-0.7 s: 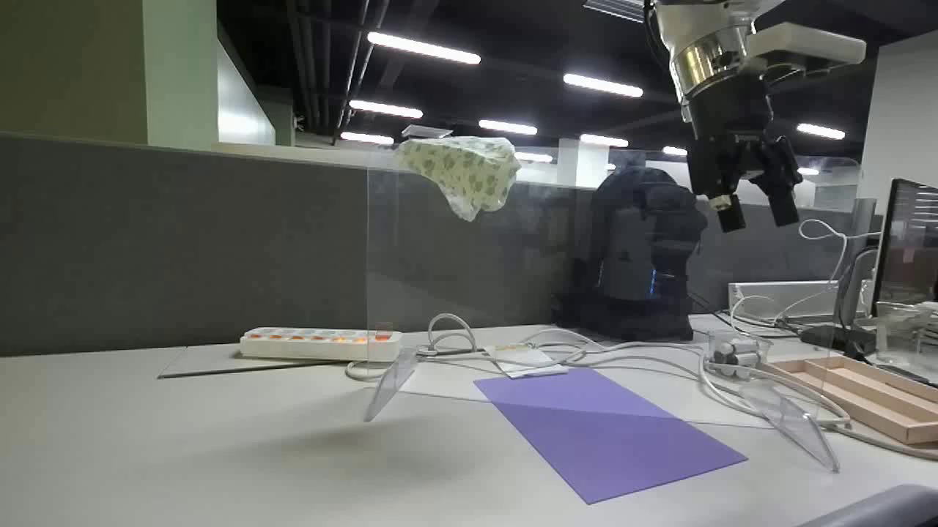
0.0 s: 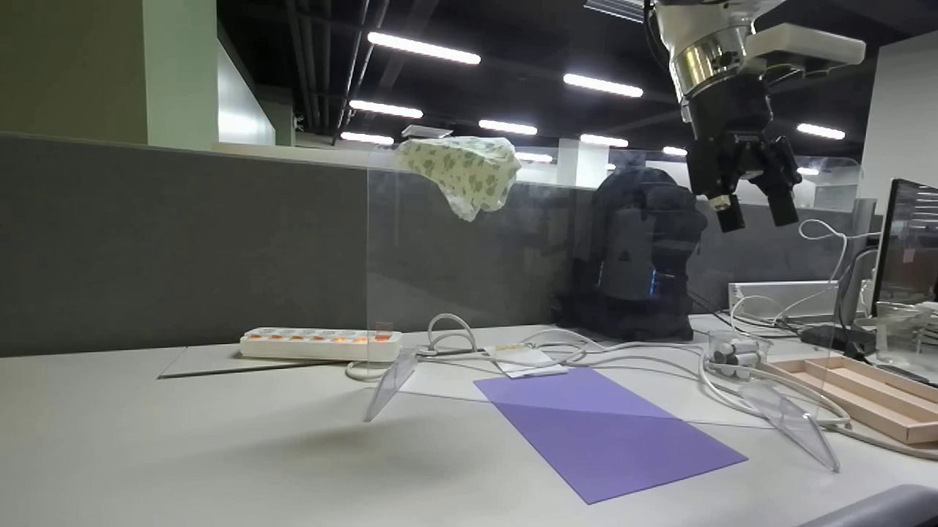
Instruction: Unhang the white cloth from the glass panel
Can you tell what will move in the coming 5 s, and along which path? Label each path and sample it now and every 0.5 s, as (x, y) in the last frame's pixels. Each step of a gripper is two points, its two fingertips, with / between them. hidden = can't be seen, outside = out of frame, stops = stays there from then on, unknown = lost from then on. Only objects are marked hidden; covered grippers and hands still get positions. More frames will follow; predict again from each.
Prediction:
gripper: (784, 226)/(737, 231) (747, 227)/(699, 231) (632, 196)/(584, 203) (566, 151)/(517, 158) (531, 143)/(501, 146) (517, 150)/(514, 150) (516, 164)/(516, 164) (526, 173)/(508, 174) (546, 160)/(502, 162) (532, 156)/(506, 158) (533, 163)/(515, 164)

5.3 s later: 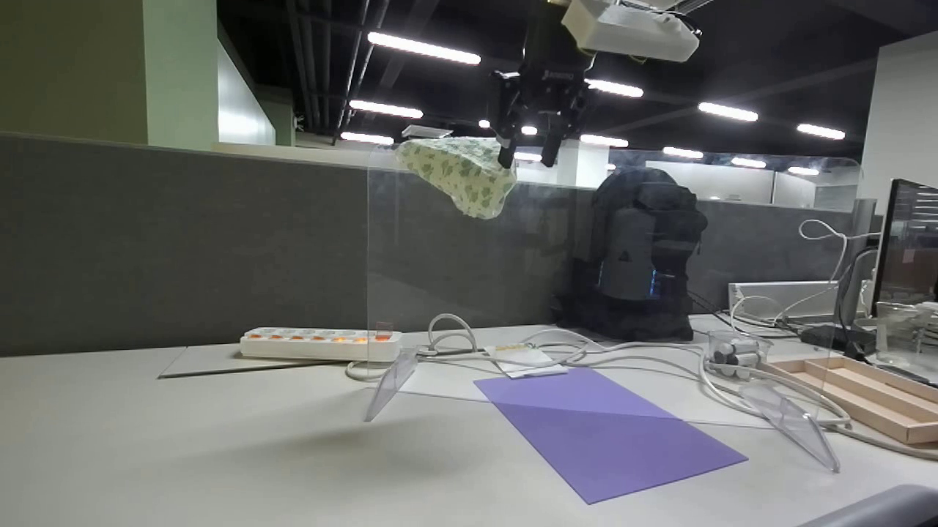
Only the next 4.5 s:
white cloth with green print: (465, 171) (465, 171) (465, 171) (465, 171) (464, 173) (460, 197) (452, 267) (442, 361) (464, 454) (465, 460)
gripper: (545, 164)/(507, 165) (553, 164)/(505, 166) (559, 161)/(504, 164) (548, 167)/(494, 168) (508, 173)/(481, 172) (471, 169)/(470, 169) (454, 201)/(453, 201) (449, 233)/(449, 233) (471, 258)/(443, 262) (506, 254)/(451, 265)

